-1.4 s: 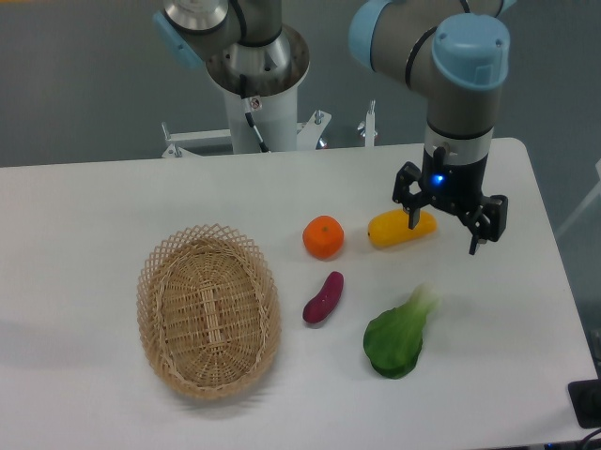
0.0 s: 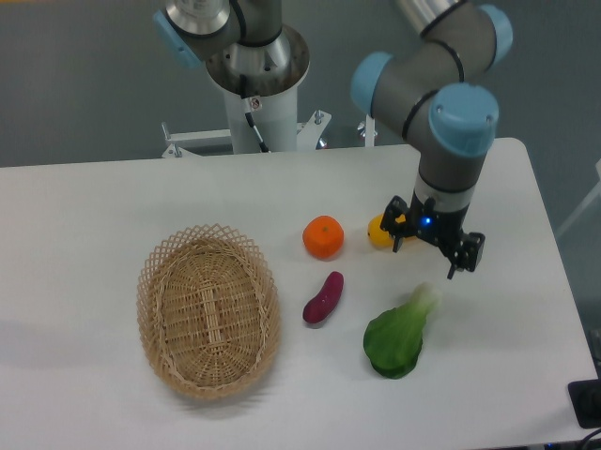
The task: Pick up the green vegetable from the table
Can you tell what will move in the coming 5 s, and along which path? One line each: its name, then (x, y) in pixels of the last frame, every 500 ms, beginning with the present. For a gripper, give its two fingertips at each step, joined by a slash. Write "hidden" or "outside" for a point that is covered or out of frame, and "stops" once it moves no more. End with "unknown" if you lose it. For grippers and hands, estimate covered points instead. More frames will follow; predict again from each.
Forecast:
green leafy vegetable: (399, 336) (399, 336) (399, 336) (399, 336) (399, 336) (399, 336) (416, 335) (422, 325) (427, 314) (430, 307) (430, 307)
gripper: (446, 271)/(396, 247) (446, 296)/(405, 264) (441, 303)/(402, 272) (438, 308)/(399, 278) (435, 309)/(399, 282) (428, 305)/(413, 294) (441, 300)/(427, 290) (438, 292)/(419, 285) (443, 279)/(422, 273) (449, 272)/(428, 266) (448, 272)/(427, 266)

